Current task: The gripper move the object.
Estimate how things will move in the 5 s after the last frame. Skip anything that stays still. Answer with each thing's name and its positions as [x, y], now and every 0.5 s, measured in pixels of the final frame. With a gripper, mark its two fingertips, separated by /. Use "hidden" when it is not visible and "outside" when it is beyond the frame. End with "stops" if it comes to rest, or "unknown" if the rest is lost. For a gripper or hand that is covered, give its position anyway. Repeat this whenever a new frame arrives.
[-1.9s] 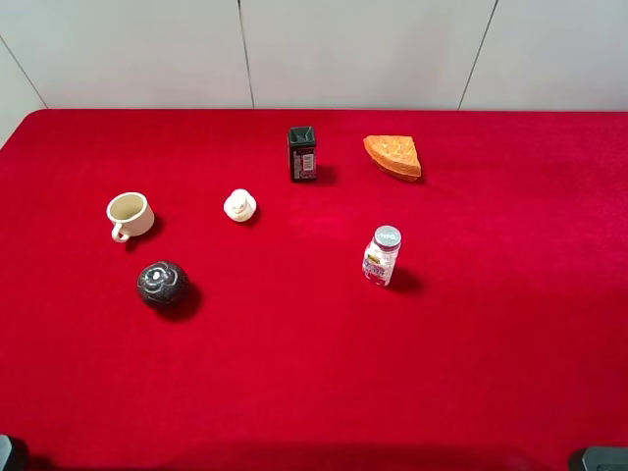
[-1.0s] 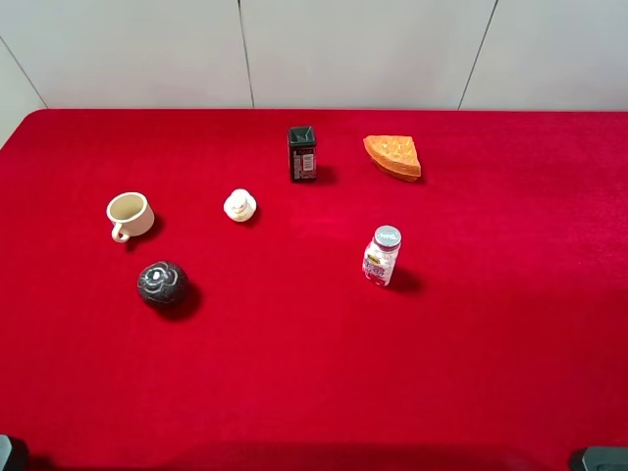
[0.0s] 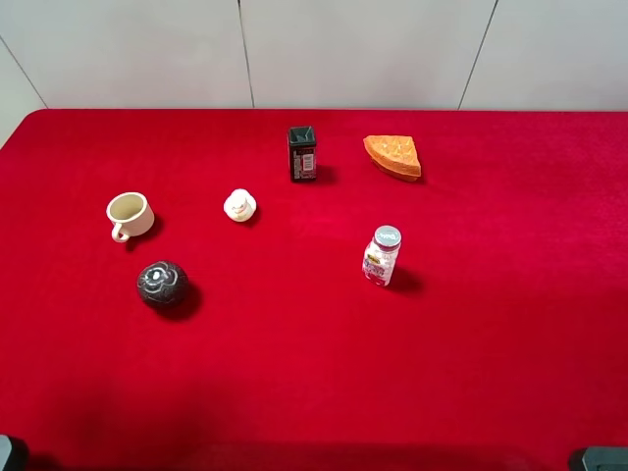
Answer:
cream cup with handle: [130, 216] [130, 216] [130, 216] [130, 216] [130, 216] [130, 216] [130, 216] [129, 216] [127, 217] [127, 217] [118, 213]
black robot gripper: outside outside [0, 171]/[71, 182] [44, 187]/[121, 198] [76, 205]/[144, 216] [95, 213]/[159, 225] [99, 212]/[160, 224] [102, 215]/[154, 225] [108, 217]/[146, 225] [108, 217]/[146, 225] [98, 211]/[137, 220]

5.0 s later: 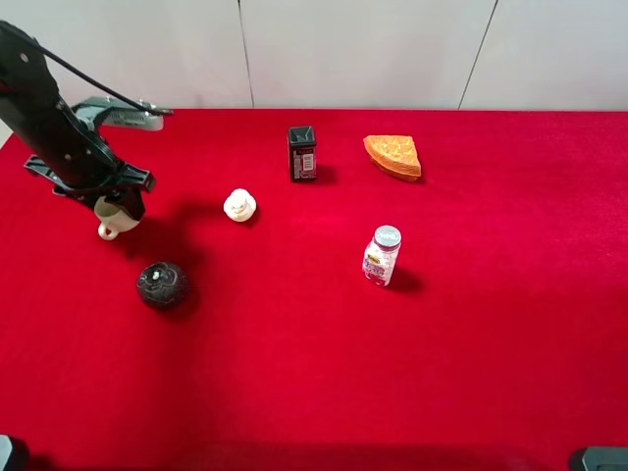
cream cup with handle: [118, 213] [98, 195] [86, 149] [134, 122] [184, 111] [230, 125] [251, 154] [256, 198] [271, 240] [304, 271] [315, 272]
black robot gripper: [98, 211]/[137, 220] [77, 192]/[120, 201] [62, 147]/[111, 156] [108, 120]/[159, 130] [158, 109]/[210, 120] [204, 122]/[257, 136] [227, 150]/[280, 165] [236, 192]/[283, 210] [254, 233]/[294, 254] [290, 263]/[324, 287] [301, 263]/[334, 287]

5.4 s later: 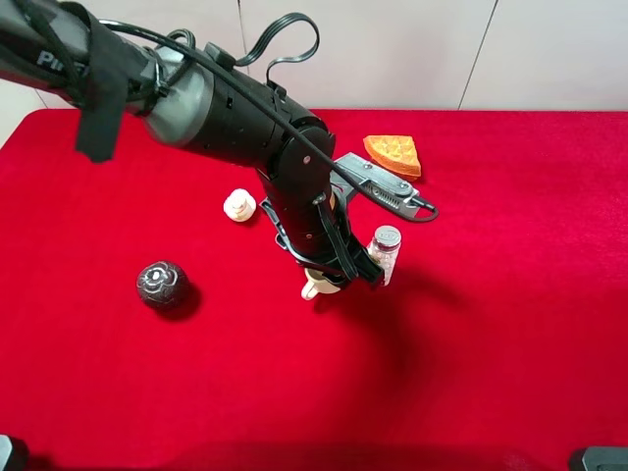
black robot gripper: [309, 263]/[341, 287] [306, 266]/[339, 291] [301, 262]/[344, 294] [299, 248]/[348, 283] [299, 224]/[350, 258] [306, 193]/[351, 221] [316, 150]/[343, 164] [266, 121]/[283, 127] [151, 136]/[169, 134] [53, 154]/[68, 151] outside

